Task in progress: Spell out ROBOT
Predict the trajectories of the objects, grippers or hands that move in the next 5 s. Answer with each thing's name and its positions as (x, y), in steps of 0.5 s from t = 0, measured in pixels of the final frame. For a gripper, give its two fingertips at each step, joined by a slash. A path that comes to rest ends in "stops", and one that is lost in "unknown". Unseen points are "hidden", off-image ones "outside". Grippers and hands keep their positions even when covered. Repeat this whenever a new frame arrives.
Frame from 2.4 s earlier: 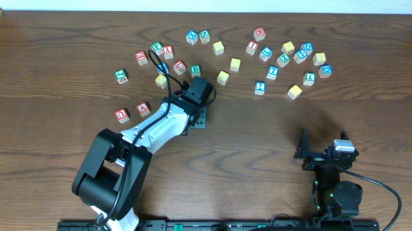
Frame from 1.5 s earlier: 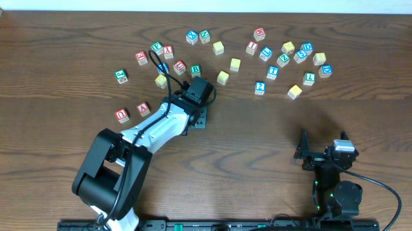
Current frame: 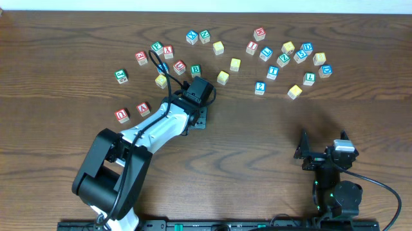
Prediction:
robot's left gripper: (185, 117)/(197, 118) (185, 117)/(197, 118) (187, 112)/(199, 113) (186, 102)/(198, 104) (184, 83)/(200, 85) (185, 78)/(200, 80) (184, 78)/(200, 80) (180, 78)/(196, 80) (170, 76)/(186, 78) (163, 75)/(179, 76) (165, 59)/(180, 59)

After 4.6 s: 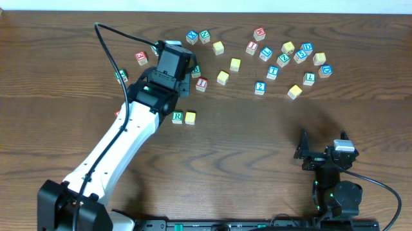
robot's left gripper: (163, 73)/(179, 74) (169, 54)/(184, 55) (184, 46)/(196, 45) (186, 53)/(200, 50) (186, 60)/(202, 57) (187, 65)/(202, 62) (185, 66)/(201, 64) (185, 66)/(200, 64) (185, 68)/(200, 66) (189, 67)/(203, 66) (189, 66)/(204, 65)

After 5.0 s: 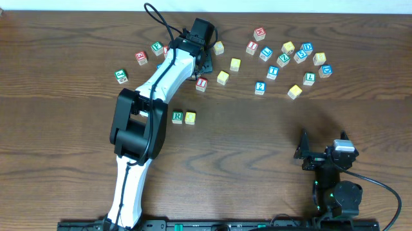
robot's left gripper: (189, 66)/(204, 65) (189, 67)/(204, 66) (189, 73)/(202, 72) (189, 70)/(204, 69) (191, 70)/(201, 69) (191, 71)/(200, 70) (192, 71)/(199, 71) (191, 66)/(199, 66) (186, 40)/(195, 39) (202, 65)/(212, 66) (197, 93)/(205, 94)

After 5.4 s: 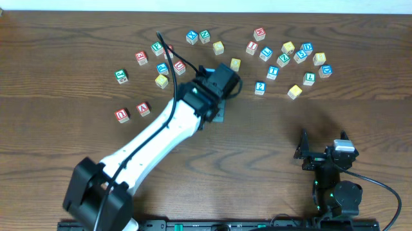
robot's left gripper: (201, 107)/(210, 108) (201, 122)/(209, 123) (203, 124)/(210, 125) (201, 120)/(209, 121) (203, 119)/(211, 120) (198, 115)/(205, 116) (199, 116)/(206, 117) (198, 117)/(206, 118) stops

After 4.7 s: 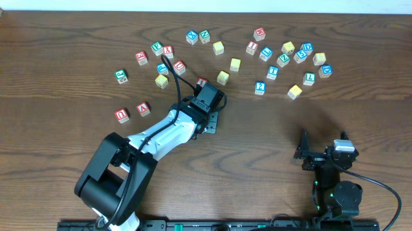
robot's left gripper: (200, 119)/(207, 121) (200, 119)/(207, 121) (199, 119)/(209, 121) (198, 119)/(210, 121) (198, 120)/(209, 122) (198, 120)/(209, 123) (198, 120)/(209, 123) (201, 115)/(212, 118) (202, 109)/(213, 112) (204, 87)/(216, 90) (160, 57)/(175, 58)

